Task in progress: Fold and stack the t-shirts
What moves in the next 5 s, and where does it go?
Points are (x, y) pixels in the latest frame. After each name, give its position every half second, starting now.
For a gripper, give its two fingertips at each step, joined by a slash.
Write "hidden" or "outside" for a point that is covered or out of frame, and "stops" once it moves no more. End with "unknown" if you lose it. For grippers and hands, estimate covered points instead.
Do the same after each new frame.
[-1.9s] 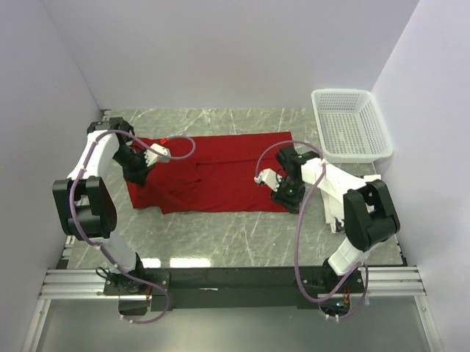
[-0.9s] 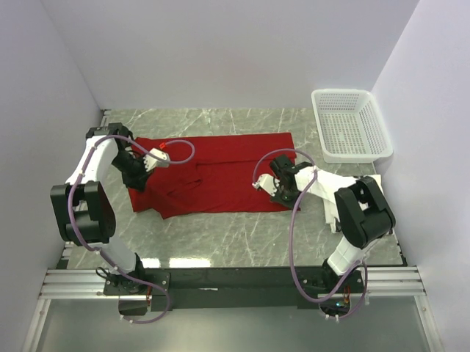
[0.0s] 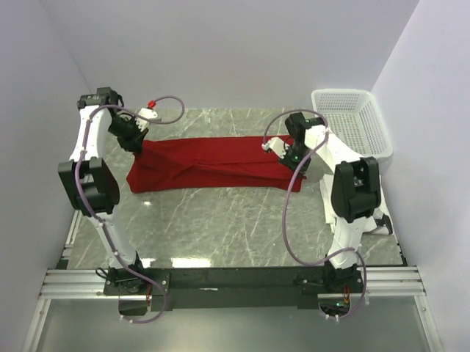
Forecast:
robot's left gripper: (143, 152)/(143, 152) (145, 154)/(145, 154) (146, 154)/(146, 154) (146, 154)/(146, 154) (136, 153)/(141, 157) (135, 169)/(143, 171) (137, 173)/(146, 173) (138, 173)/(146, 173) (140, 174)/(148, 174) (140, 178)/(148, 178) (141, 181)/(148, 181)
robot's right gripper: (300, 177)/(300, 177) (298, 163)/(298, 163) (297, 154)/(297, 154) (295, 150)/(295, 150) (293, 153)/(299, 141) (295, 165)/(304, 162) (291, 173)/(299, 172) (291, 171)/(296, 171) (295, 171)/(298, 171) stops

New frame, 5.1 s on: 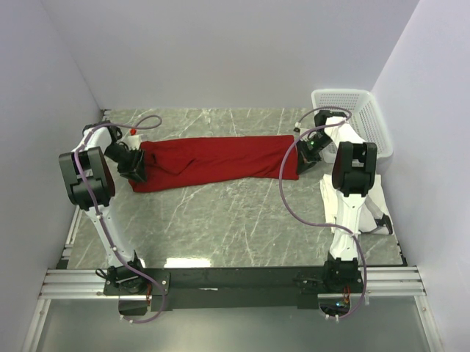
robot's left gripper: (141, 182)/(147, 181) (144, 181)/(144, 181) (140, 177)/(140, 177) (141, 177)/(141, 177) (141, 177)/(141, 177) (141, 177)/(141, 177) (141, 177)/(141, 177) (134, 178)/(134, 178) (134, 185)/(134, 185) (134, 184)/(138, 183) (150, 165)/(156, 167)
robot's right gripper: (297, 174)/(297, 174) (298, 173)/(298, 173) (301, 173)/(301, 173) (294, 174)/(300, 175) (293, 175)/(296, 176) (292, 173)/(296, 174) (294, 173)/(294, 173) (303, 174)/(303, 174) (304, 188)/(304, 188) (303, 188)/(309, 187) (301, 175)/(309, 173)

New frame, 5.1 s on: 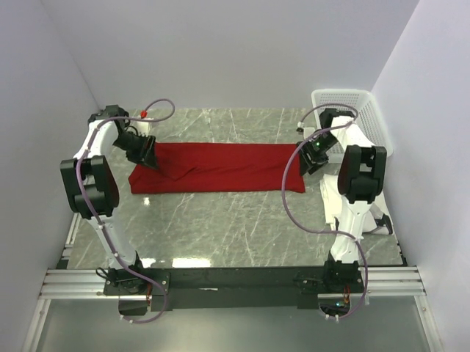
robot's left gripper: (150, 166)/(157, 167) (142, 169)/(149, 169) (140, 169)/(147, 170) (139, 165)/(145, 165) (146, 155)/(154, 153) (155, 156)/(162, 153) stops
robot's right gripper: (300, 175)/(309, 174) (298, 178)/(303, 178) (299, 178)/(299, 178) (299, 179)/(299, 179) (298, 179)/(298, 179) (298, 181)/(298, 181) (302, 183)/(302, 183) (297, 183)/(303, 184) (299, 185)/(299, 185) (303, 187)/(303, 187) (301, 188)/(305, 188)

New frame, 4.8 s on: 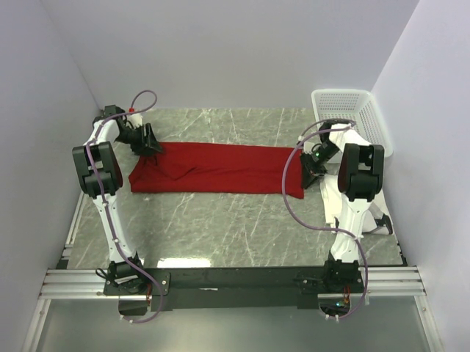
robot's left gripper: (155, 155)/(163, 151) (142, 143)/(152, 141) (164, 178)/(175, 175) (168, 177)/(176, 172) (174, 165)/(174, 165) (182, 148)/(182, 148) (165, 139)/(171, 137) (157, 175)/(164, 173) (154, 154)/(160, 153) (152, 129)/(163, 129) (166, 155)/(176, 153)
robot's right gripper: (302, 188)/(303, 188) (301, 179)/(305, 178) (290, 185)/(294, 185) (294, 190)/(297, 188) (294, 190)/(297, 188) (294, 190)/(298, 189) (291, 187)/(295, 186) (289, 186)/(293, 184) (279, 214)/(282, 210) (266, 212)/(268, 208) (263, 237)/(264, 231)

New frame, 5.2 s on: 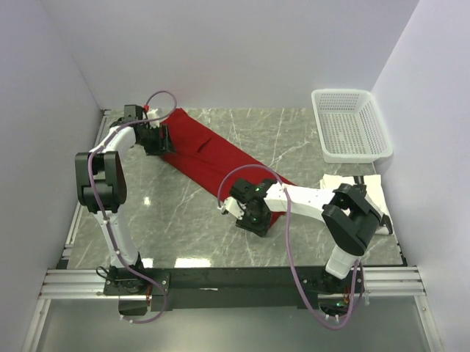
red t-shirt: (220, 169) (221, 170) (223, 175) (223, 175) (224, 176) (226, 187) (225, 185) (224, 183) stops
robot's left gripper: (166, 154)/(176, 152) (167, 158)/(173, 157) (167, 152)/(173, 150) (161, 142)/(169, 141) (174, 157)/(182, 156) (194, 149)/(201, 150) (195, 137)/(203, 138) (201, 158)/(207, 157) (198, 154)/(205, 153) (179, 119)/(194, 136) (197, 208)/(196, 234)
robot's right gripper: (261, 236)/(263, 229) (262, 229)/(262, 229) (262, 254)/(262, 237) (263, 191)/(266, 185) (273, 202)/(273, 201) (258, 246)/(258, 245) (249, 175)/(251, 173) (243, 153)/(245, 152) (242, 158)/(246, 156) (251, 124)/(267, 107) (254, 229)/(250, 206)

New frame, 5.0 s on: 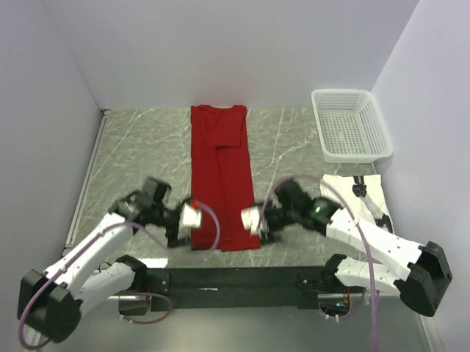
red t-shirt: (223, 181) (223, 181) (223, 180) (222, 177) (220, 171) (220, 164) (220, 157) (220, 157) (220, 157) (219, 154) (219, 151)
robot's left gripper: (197, 217)/(194, 243) (201, 241)/(196, 259) (203, 239)/(201, 247) (202, 250)/(202, 250) (197, 208)/(197, 208) (198, 166)/(198, 166) (199, 156)/(198, 159) (185, 161)/(186, 174) (196, 192)/(194, 206) (195, 198)/(195, 198) (187, 175)/(187, 175)
robot's right gripper: (257, 237)/(251, 216) (260, 255)/(253, 241) (250, 243)/(247, 239) (249, 249)/(249, 249) (245, 202)/(245, 202) (244, 166)/(244, 166) (245, 162)/(242, 150) (250, 175)/(248, 164) (246, 202)/(244, 193) (245, 194)/(245, 194) (243, 174)/(243, 174)

